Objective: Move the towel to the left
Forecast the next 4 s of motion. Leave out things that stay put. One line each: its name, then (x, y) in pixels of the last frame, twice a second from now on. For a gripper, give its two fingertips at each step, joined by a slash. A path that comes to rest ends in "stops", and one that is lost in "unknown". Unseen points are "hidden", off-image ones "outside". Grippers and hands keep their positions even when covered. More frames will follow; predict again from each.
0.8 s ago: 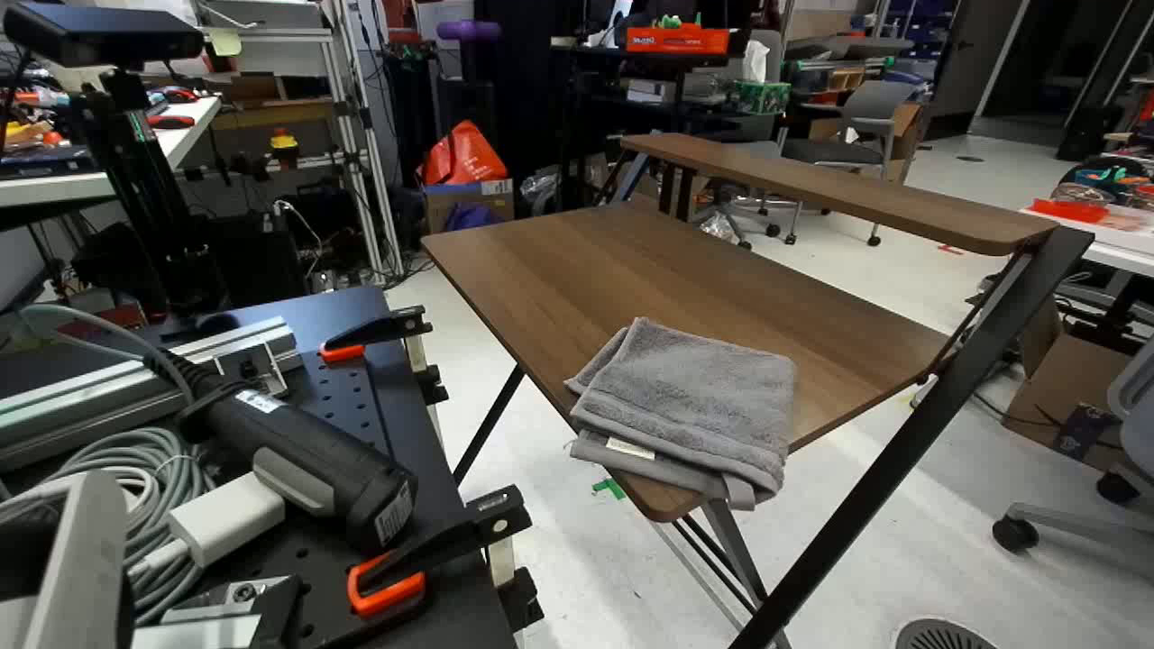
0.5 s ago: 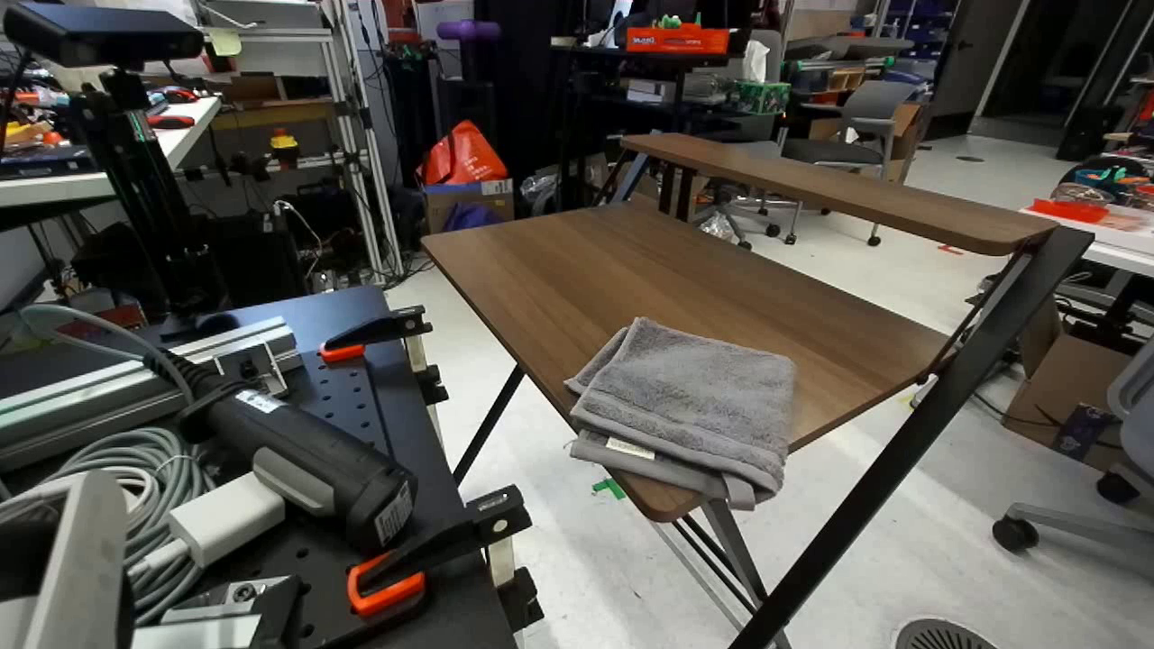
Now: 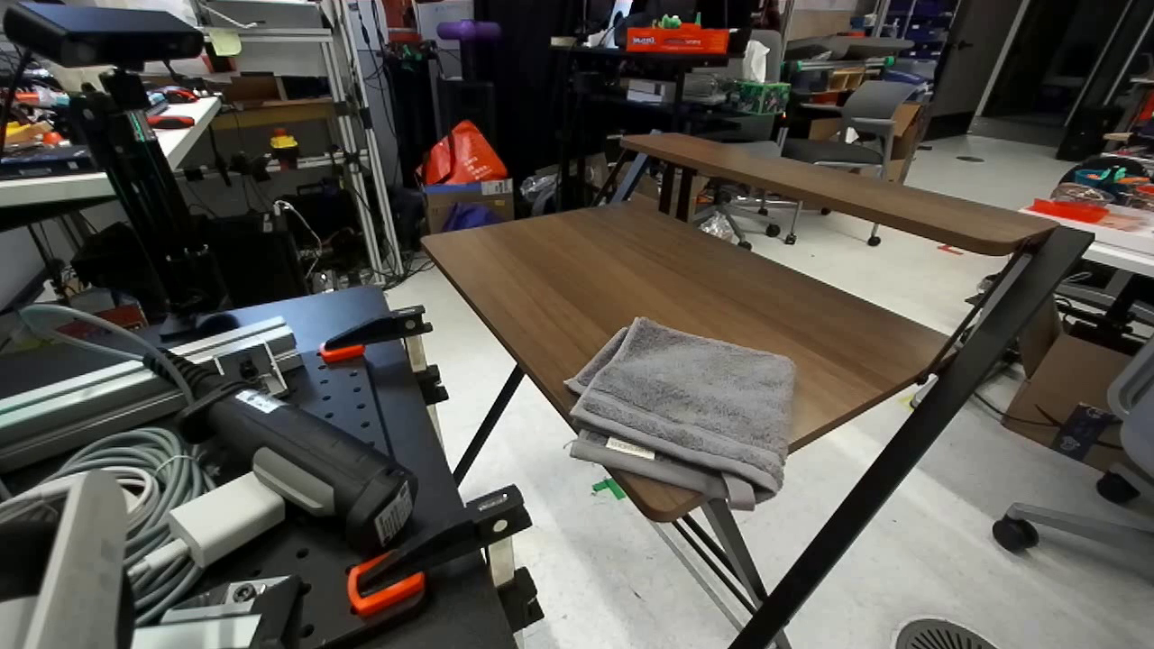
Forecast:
folded gray towel: (685, 413) (685, 413) (685, 413) (685, 413) (685, 413) (685, 413) (685, 413) (682, 391) (677, 339)
robot gripper: outside outside outside outside outside (632, 288)/(663, 335) (660, 341)/(682, 395) (658, 337)/(676, 390) (660, 292)/(680, 328)

